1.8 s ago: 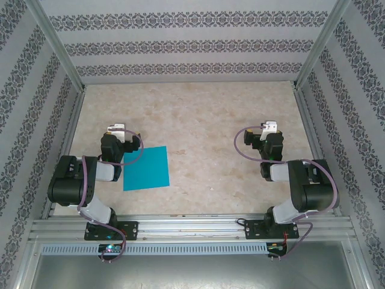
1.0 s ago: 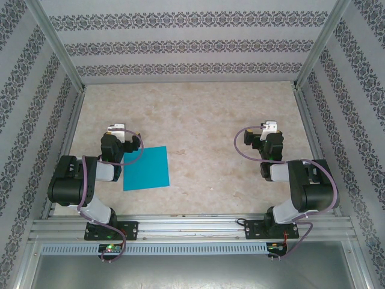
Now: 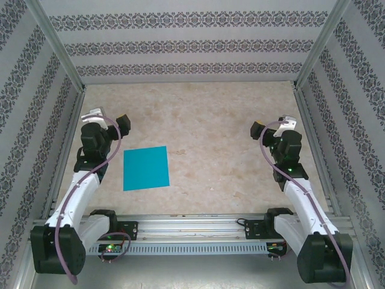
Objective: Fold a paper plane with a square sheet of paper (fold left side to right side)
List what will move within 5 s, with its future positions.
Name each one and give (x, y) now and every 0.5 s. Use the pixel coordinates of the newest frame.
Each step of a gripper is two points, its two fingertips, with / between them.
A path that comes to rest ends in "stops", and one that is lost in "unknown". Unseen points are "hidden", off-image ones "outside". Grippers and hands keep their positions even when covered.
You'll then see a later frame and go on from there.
blue square paper: (146, 168) (146, 168) (148, 168) (167, 162) (182, 159) (188, 158) (194, 157) (195, 157) (195, 156) (193, 156) (192, 154)
robot's left gripper: (102, 122)/(123, 116) (139, 148)/(148, 144) (156, 168)/(162, 165) (178, 165)/(183, 163) (203, 160)/(208, 158) (198, 149)/(205, 147) (176, 164)/(181, 162) (177, 166)/(181, 165) (178, 166)/(181, 165) (179, 166)/(182, 165) (177, 163)/(183, 161)
robot's right gripper: (258, 122)/(278, 128) (239, 137)/(256, 143) (237, 138)/(254, 144) (240, 138)/(258, 143) (241, 140)/(259, 146) (231, 138)/(250, 142) (203, 140)/(223, 138) (199, 146)/(217, 143) (197, 148)/(215, 145) (191, 156)/(204, 153) (193, 156)/(200, 155)

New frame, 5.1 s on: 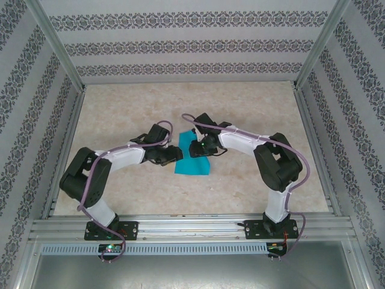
blue square paper: (192, 154) (202, 138) (203, 128) (197, 130) (196, 133) (198, 136) (197, 142) (194, 151) (191, 160) (196, 161) (199, 161)
robot's left gripper: (174, 161)/(181, 158) (159, 136)/(171, 135) (176, 125)/(181, 131) (183, 125)/(184, 131) (184, 129)/(185, 130) (184, 131)/(184, 131) (181, 155)/(181, 155) (178, 160)/(178, 160) (177, 160)/(179, 159) (181, 156)/(187, 153) (192, 156)/(198, 153)
robot's right gripper: (193, 155)/(200, 154) (200, 138)/(205, 138) (207, 128)/(209, 126) (199, 133)/(200, 131) (198, 135)/(200, 133) (203, 131)/(210, 126) (215, 130)/(226, 131) (212, 154)/(212, 154) (212, 164)/(212, 164) stops

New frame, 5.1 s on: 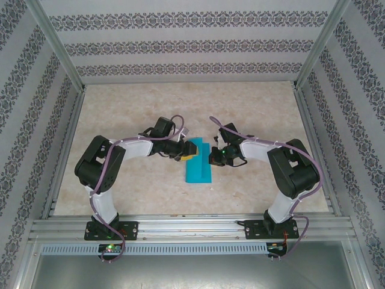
robot's left gripper: (193, 157)/(198, 154) (195, 156)/(195, 156) (194, 157)/(194, 157) (194, 157)/(194, 157) (195, 157)/(195, 157) (194, 157)/(195, 156) (184, 157)/(190, 155) (188, 161)/(195, 159) stops
robot's right gripper: (210, 163)/(210, 163) (210, 163)/(210, 163) (210, 163)/(210, 163) (209, 153)/(218, 156) (199, 155)/(206, 158) (201, 156)/(201, 156) (204, 158)/(204, 158) (205, 160)/(205, 160) (205, 159)/(210, 161) (221, 149)/(230, 152) (223, 150)/(232, 153)

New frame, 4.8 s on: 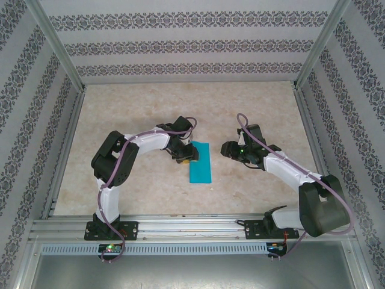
robot's right gripper: (223, 150)/(232, 153) (223, 151)/(232, 154) (223, 151)/(232, 154) (223, 151)/(232, 154) (223, 151)/(232, 154) (223, 151)/(231, 154) (223, 151)/(231, 154) (222, 151)/(231, 154) (222, 152)/(231, 155) (217, 156)/(221, 158) (205, 160)/(205, 161)

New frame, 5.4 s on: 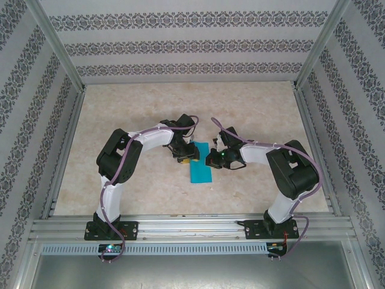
robot's left gripper: (189, 163)/(197, 162) (184, 159)/(192, 159) (195, 158)/(197, 157) (194, 163)/(196, 163) (190, 164)/(191, 164) (187, 161)/(188, 161) (195, 166)/(195, 166) (194, 167)/(195, 167) (195, 167)/(195, 167) (195, 167)/(195, 167) (193, 169)/(193, 169)
robot's right gripper: (206, 165)/(206, 165) (206, 165)/(206, 165) (206, 165)/(206, 165) (206, 165)/(206, 165) (206, 165)/(206, 165) (206, 165)/(206, 165) (206, 165)/(206, 165) (205, 164)/(205, 164) (198, 157)/(198, 157) stops

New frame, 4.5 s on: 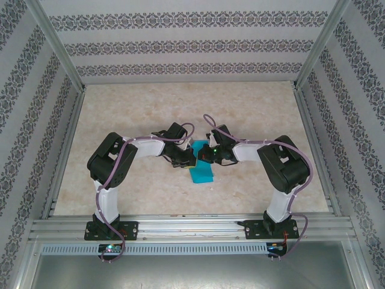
robot's left gripper: (195, 167)/(195, 167) (193, 169)/(193, 169) (188, 175)/(189, 175) (193, 171)/(193, 171) (195, 175)/(195, 175) (192, 183)/(192, 183) (187, 188)/(188, 188) (196, 165)/(197, 165) (195, 169)/(195, 169) stops
robot's right gripper: (198, 158)/(198, 158) (199, 158)/(199, 158) (198, 159)/(198, 159) (199, 158)/(199, 158) (199, 158)/(199, 158) (199, 158)/(199, 158) (199, 158)/(199, 158) (199, 158)/(199, 158) (199, 158)/(199, 158) (203, 165)/(203, 165) (205, 175)/(205, 175)

